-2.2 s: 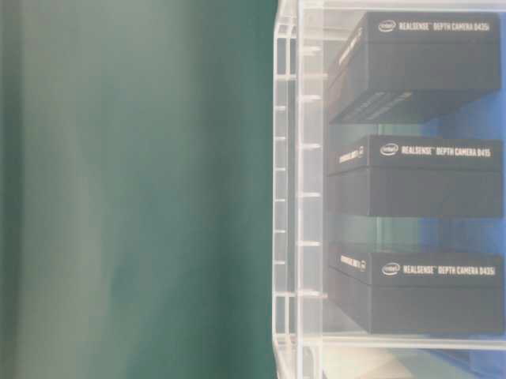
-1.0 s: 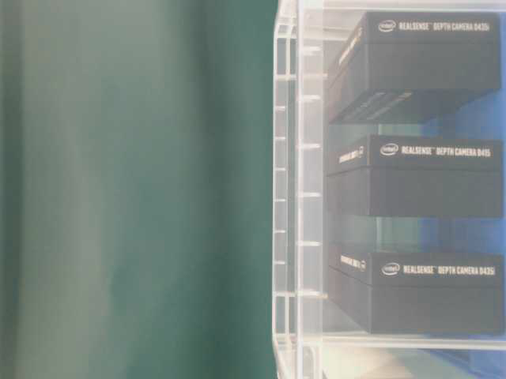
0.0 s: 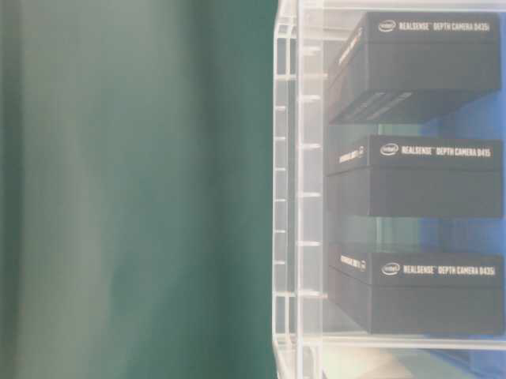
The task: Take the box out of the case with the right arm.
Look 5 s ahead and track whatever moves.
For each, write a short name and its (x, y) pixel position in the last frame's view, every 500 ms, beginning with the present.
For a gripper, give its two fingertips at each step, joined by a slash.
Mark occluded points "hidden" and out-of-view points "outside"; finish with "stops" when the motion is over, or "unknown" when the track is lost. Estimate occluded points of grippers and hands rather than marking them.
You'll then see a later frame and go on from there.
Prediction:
robot's right gripper: outside outside outside outside outside outside outside outside (213, 122)/(220, 35) (217, 220)/(228, 133) (213, 226)/(226, 139)

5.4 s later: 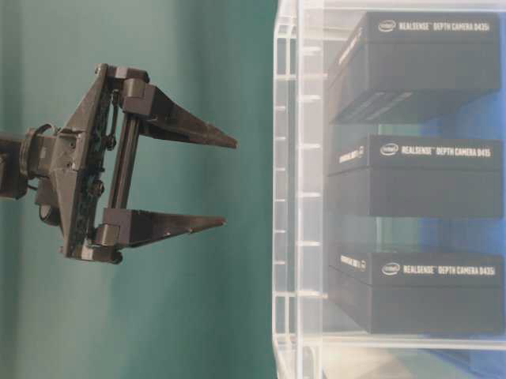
black RealSense D415 box: (416, 176) (416, 176) (416, 176) (416, 176) (416, 176) (416, 176) (416, 176) (416, 176) (402, 175) (332, 172) (261, 169)
robot's right gripper: (215, 226)/(227, 139) (215, 227)/(227, 139) (215, 226)/(227, 139) (215, 226)/(227, 139) (238, 229)/(247, 141) (306, 233)/(312, 144) (377, 232)/(380, 141) (385, 231)/(389, 140) (385, 219)/(389, 152) (375, 217)/(378, 150) (288, 219)/(291, 153)

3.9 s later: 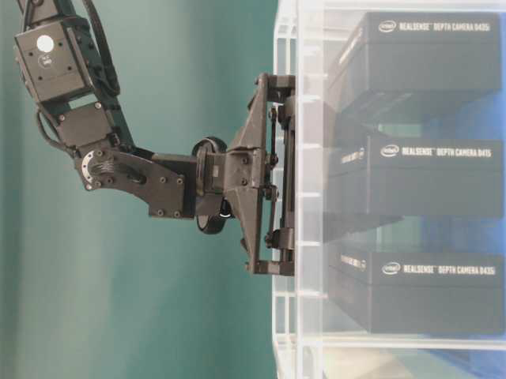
black RealSense D415 box: (416, 176) (346, 173) (276, 169) (208, 166) (148, 161) (126, 159) (125, 159) (125, 159) (125, 159) (116, 160) (93, 145)
robot's right gripper: (385, 219)/(389, 152) (382, 218)/(385, 150) (310, 219)/(312, 153) (194, 207)/(198, 142) (121, 200)/(126, 134) (118, 198)/(124, 132) (118, 198)/(124, 132) (118, 198)/(124, 132) (118, 197)/(123, 132) (113, 202)/(119, 134) (84, 204)/(92, 119)

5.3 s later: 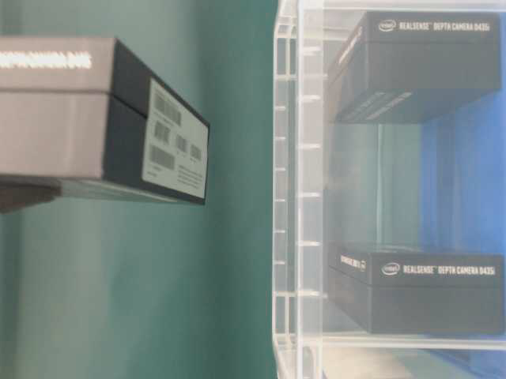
black RealSense D415 box: (79, 120) (72, 106) (85, 94) (180, 92) (304, 100) (429, 108) (490, 131) (489, 153) stops
robot's right gripper: (51, 188)/(61, 82) (11, 167)/(27, 39) (41, 177)/(54, 50) (202, 190)/(203, 65) (435, 205)/(444, 74) outside outside (463, 217)/(477, 43) (226, 207)/(237, 42) (219, 206)/(229, 43) (219, 36)/outside

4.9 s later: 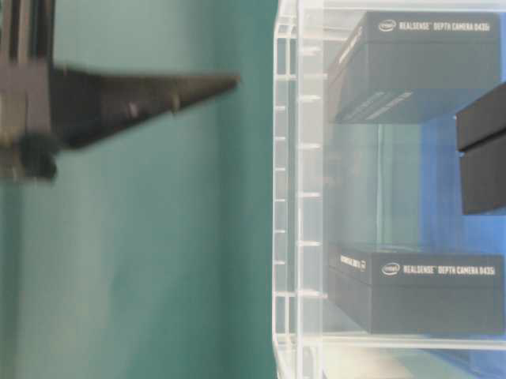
robot's right gripper: (222, 89)/outside outside outside outside outside outside outside (206, 142)/(217, 52) (208, 306)/(227, 213) (214, 330)/(235, 236) (213, 331)/(235, 235)

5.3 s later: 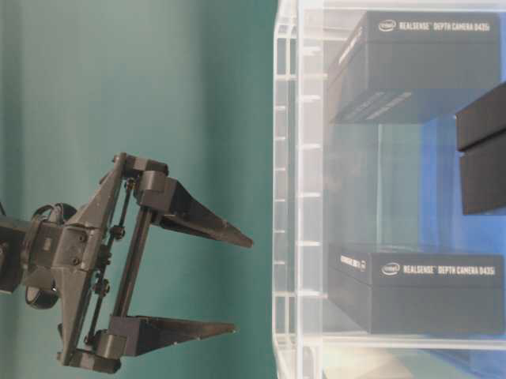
black RealSense D435i box: (417, 289) (417, 289) (417, 289) (417, 289) (417, 289) (417, 289) (417, 291) (417, 291) (417, 290) (408, 287) (398, 283)
robot's right gripper: (220, 333)/(241, 234) (224, 333)/(244, 235) (224, 333)/(244, 235) (224, 333)/(244, 235) (236, 333)/(254, 235) (272, 329)/(286, 233) (342, 333)/(358, 240) (361, 331)/(375, 239) (364, 331)/(379, 239) (376, 305)/(384, 238) (362, 310)/(370, 243)

